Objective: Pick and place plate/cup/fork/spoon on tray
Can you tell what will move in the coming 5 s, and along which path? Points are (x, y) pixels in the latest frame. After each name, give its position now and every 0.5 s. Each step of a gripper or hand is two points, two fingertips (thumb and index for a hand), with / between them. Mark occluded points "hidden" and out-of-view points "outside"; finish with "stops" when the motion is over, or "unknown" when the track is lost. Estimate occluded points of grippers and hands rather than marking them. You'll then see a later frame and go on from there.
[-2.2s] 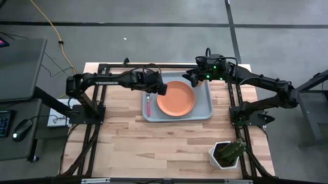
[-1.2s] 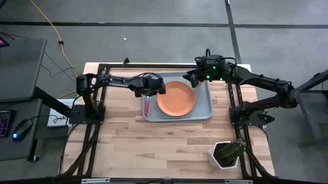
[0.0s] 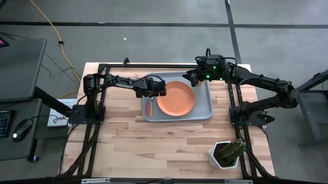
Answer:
robot's left gripper: (151, 92)/(154, 92) (151, 91)/(156, 91) (146, 77)/(151, 77) (155, 59)/(158, 62) (145, 73)/(145, 79) (137, 85)/(136, 90) (134, 87)/(133, 93) (136, 89)/(135, 96) (136, 87)/(135, 93) (132, 90)/(131, 97) (122, 88)/(121, 94)
robot's right gripper: (183, 76)/(187, 73) (183, 76)/(187, 73) (183, 76)/(187, 73) (183, 76)/(187, 73) (183, 76)/(187, 72) (183, 77)/(186, 72) (180, 87)/(180, 83) (197, 86)/(197, 86) (203, 90)/(203, 90) (200, 95)/(200, 95) (200, 95)/(200, 95)

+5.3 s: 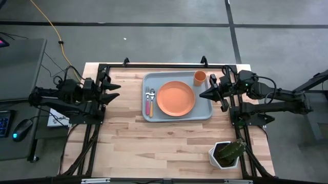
human hand: outside outside outside outside outside outside outside outside outside (3, 151)/(11, 146) (7, 132)/(21, 122)
robot's left gripper: (121, 87)/(120, 94) (120, 95)/(119, 95) (124, 104)/(124, 104) (128, 108)/(128, 108) stops
robot's right gripper: (200, 95)/(200, 95) (200, 96)/(200, 96) (200, 94)/(200, 94) (200, 93)/(200, 93) (212, 95)/(212, 95) (209, 95)/(209, 95) (205, 98)/(205, 98) stops

